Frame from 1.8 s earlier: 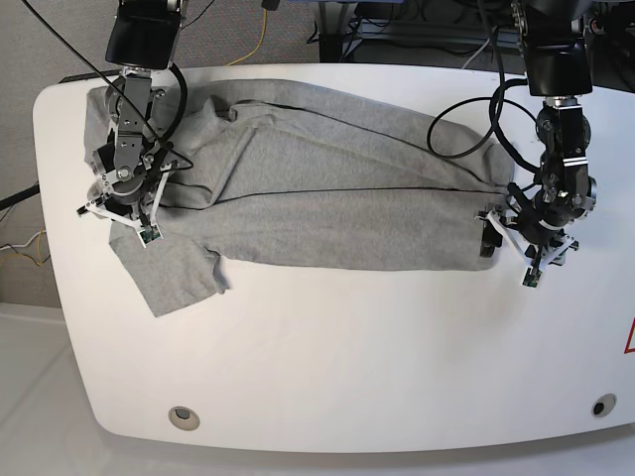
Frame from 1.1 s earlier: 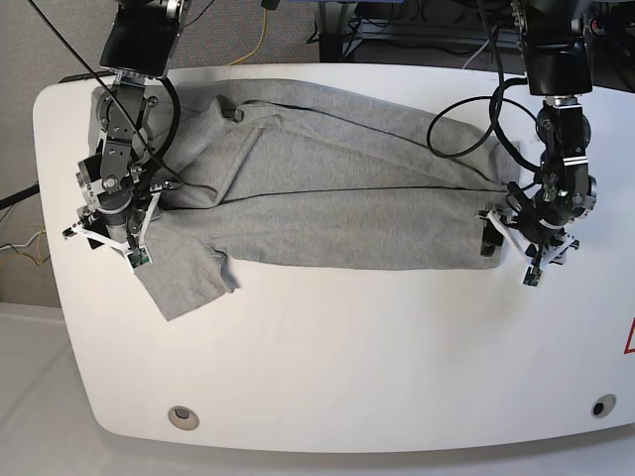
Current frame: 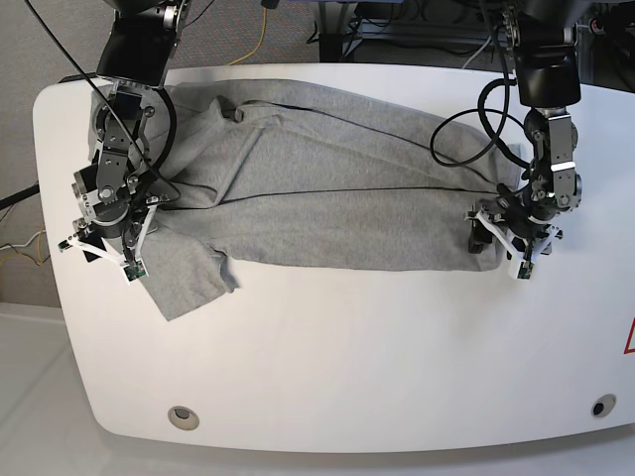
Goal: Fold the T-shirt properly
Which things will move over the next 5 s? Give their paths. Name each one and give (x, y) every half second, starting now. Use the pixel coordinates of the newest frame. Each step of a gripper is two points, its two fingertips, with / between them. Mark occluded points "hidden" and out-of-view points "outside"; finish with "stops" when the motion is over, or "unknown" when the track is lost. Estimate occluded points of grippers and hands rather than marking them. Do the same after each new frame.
robot's left gripper: (508, 260)/(476, 254) (505, 276)/(473, 270) (491, 273)/(459, 266) (488, 270)/(456, 262) (489, 266)/(457, 259) (508, 267)/(475, 261) (508, 274)/(475, 268) (511, 271)/(478, 267) (506, 271)/(474, 268) (490, 272)/(467, 270) (480, 270)/(476, 270)
robot's right gripper: (132, 244)/(107, 253) (134, 245)/(109, 254) (134, 244)/(109, 254) (133, 248)/(109, 257) (133, 248)/(109, 257) (133, 246)/(109, 255) (135, 253)/(111, 262) (136, 260)/(111, 269) stops

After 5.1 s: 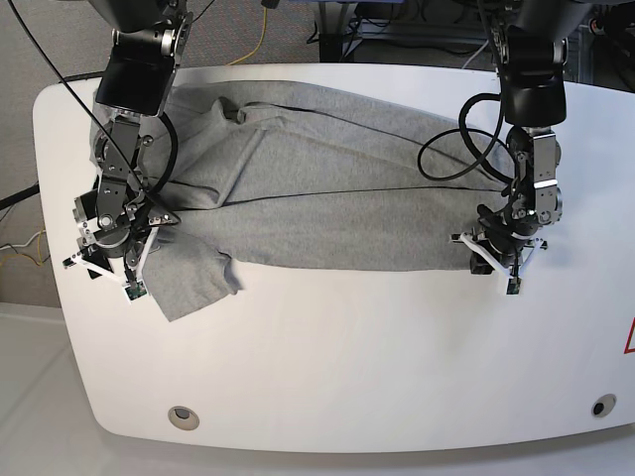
grey T-shirt: (285, 189) (285, 188) (285, 188) (285, 185) (285, 180) (285, 176) stops
robot's left gripper: (480, 270)/(476, 269) (478, 264)/(474, 264) (474, 273)/(471, 272) (468, 239)/(465, 239) (465, 215)/(461, 214) (463, 196)/(460, 195) (468, 192)/(465, 191) stops
robot's right gripper: (137, 259)/(112, 268) (137, 259)/(112, 268) (136, 258)/(112, 267) (137, 258)/(112, 267) (137, 257)/(112, 266) (137, 259)/(112, 268) (144, 270)/(119, 278) (172, 286)/(148, 293) (171, 297)/(148, 298) (178, 294)/(155, 295) (167, 293)/(145, 294)

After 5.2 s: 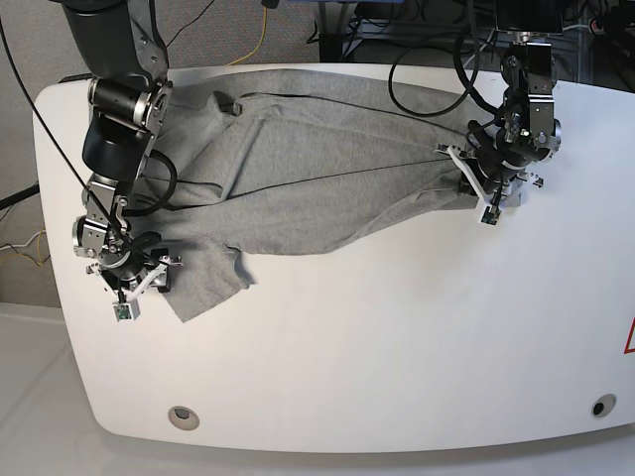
grey T-shirt: (285, 172) (286, 172) (286, 172) (286, 172) (286, 170) (285, 166) (285, 159) (284, 158) (283, 157) (283, 151) (283, 146)
robot's left gripper: (469, 193)/(465, 192) (469, 193)/(465, 192) (469, 194)/(465, 192) (469, 194)/(465, 192) (468, 194)/(465, 193) (468, 195)/(464, 194) (467, 195)/(464, 194) (462, 196)/(458, 195) (460, 198)/(456, 197) (459, 201)/(455, 200) (457, 205)/(454, 204)
robot's right gripper: (166, 291)/(143, 292) (177, 281)/(155, 281) (184, 279)/(161, 279) (175, 277)/(174, 277) (173, 265)/(172, 266) (149, 241)/(147, 241) (139, 238)/(137, 238) (139, 235)/(137, 236) (142, 204)/(140, 205) (138, 180)/(136, 181) (139, 149)/(137, 150)

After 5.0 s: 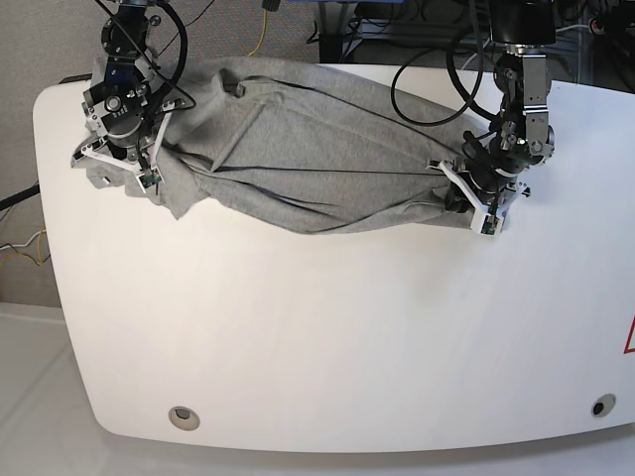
grey T-shirt: (283, 146) (285, 139) (286, 134) (283, 137) (282, 140) (285, 144) (299, 153) (308, 157) (316, 159) (325, 157) (325, 150)
robot's left gripper: (457, 205)/(454, 204) (456, 207)/(453, 206) (454, 209)/(450, 208) (452, 209)/(449, 208) (452, 207)/(449, 206) (456, 203)/(453, 203) (485, 202)/(482, 202) (492, 202)/(488, 201) (493, 202)/(488, 201) (507, 204)/(478, 199) (512, 204)/(483, 197)
robot's right gripper: (139, 149)/(137, 150) (133, 126)/(131, 126) (136, 103)/(134, 104) (132, 112)/(130, 113) (129, 126)/(127, 127) (134, 136)/(133, 137) (162, 159)/(160, 160) (175, 173)/(174, 173) (176, 173)/(174, 174) (189, 171)/(167, 181) (181, 179)/(158, 189)

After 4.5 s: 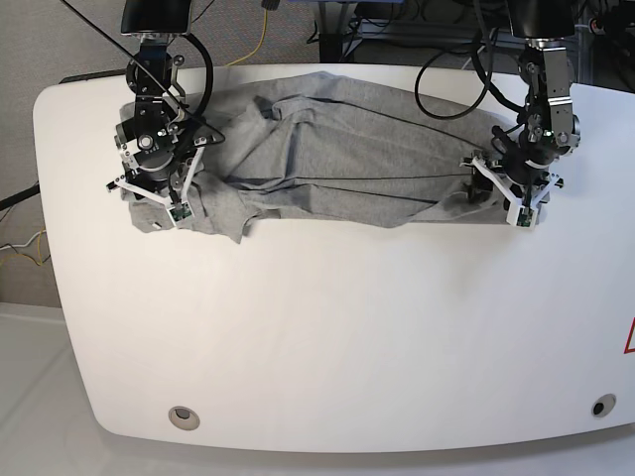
grey T-shirt: (325, 157) (325, 150) (325, 146) (325, 146) (325, 146) (325, 150) (324, 160) (327, 179) (330, 198) (332, 207) (330, 201)
robot's left gripper: (507, 204)/(478, 199) (512, 204)/(483, 197) (514, 211)/(484, 204) (527, 230)/(495, 222) (521, 191)/(490, 182) (516, 175)/(486, 166) (512, 182)/(483, 175) (515, 197)/(486, 192) (510, 211)/(482, 206) (511, 213)/(482, 208) (516, 205)/(487, 199)
robot's right gripper: (189, 171)/(167, 181) (181, 179)/(158, 189) (170, 185)/(147, 195) (164, 187)/(141, 196) (173, 147)/(150, 159) (183, 141)/(160, 152) (191, 147)/(190, 147) (197, 172)/(196, 173) (201, 198)/(200, 199) (196, 198)/(195, 198) (175, 205)/(174, 206)

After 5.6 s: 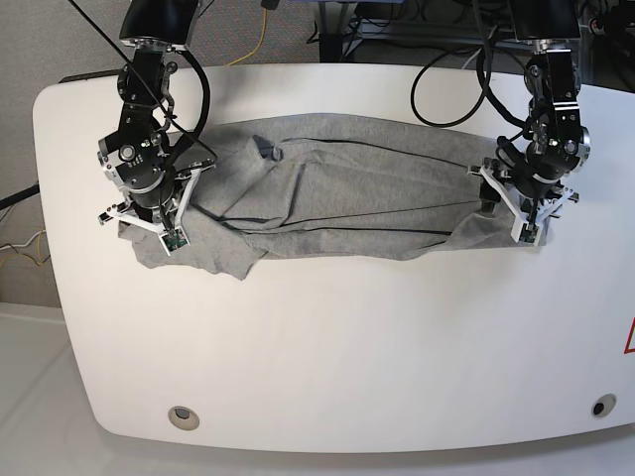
robot's left gripper: (520, 222)/(489, 214) (543, 237)/(512, 232) (558, 237)/(527, 232) (559, 231)/(528, 226) (560, 232)/(529, 227) (560, 232)/(529, 227) (559, 232)/(528, 227) (559, 232)/(528, 227) (558, 232)/(527, 227) (557, 232)/(526, 227) (547, 229)/(516, 224)
robot's right gripper: (173, 219)/(171, 220) (186, 229)/(150, 244) (170, 234)/(144, 242) (164, 244)/(138, 249) (174, 245)/(148, 250) (184, 247)/(162, 250) (174, 249)/(173, 250) (170, 252)/(168, 252) (150, 247)/(149, 247) (145, 227)/(144, 228) (154, 191)/(153, 191)

